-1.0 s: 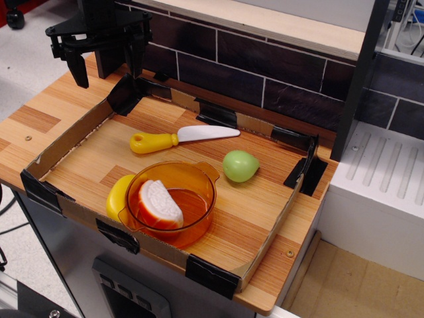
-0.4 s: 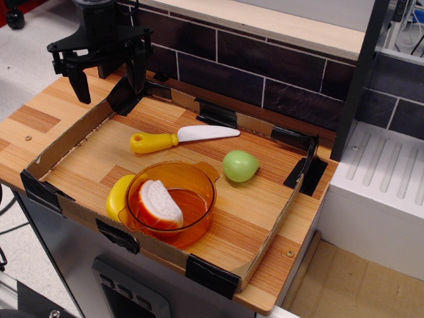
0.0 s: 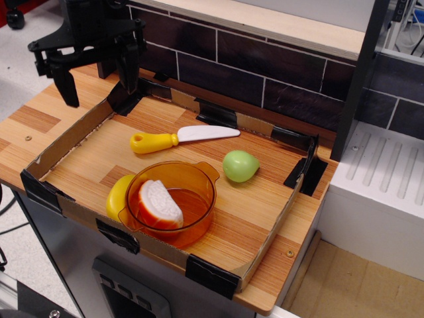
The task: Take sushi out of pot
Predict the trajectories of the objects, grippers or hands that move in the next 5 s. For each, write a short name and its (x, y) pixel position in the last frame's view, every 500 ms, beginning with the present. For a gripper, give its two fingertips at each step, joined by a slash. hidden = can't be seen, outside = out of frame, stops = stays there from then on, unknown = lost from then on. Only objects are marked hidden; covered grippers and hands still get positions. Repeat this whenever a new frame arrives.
orange and white toy sushi: (159, 205) (159, 205) (159, 205) (159, 205) (164, 207) (170, 208) (176, 207) (169, 170) (169, 99) (170, 88) (162, 94)
black robot gripper: (74, 106)/(131, 92) (99, 153)/(156, 133) (133, 192)/(183, 166) (148, 210)/(195, 184) (151, 219)/(196, 194) (153, 224)/(195, 201) (160, 223)/(194, 203) (151, 186)/(187, 164) (152, 119)/(185, 95) (159, 106)/(180, 83) (153, 111)/(170, 89)

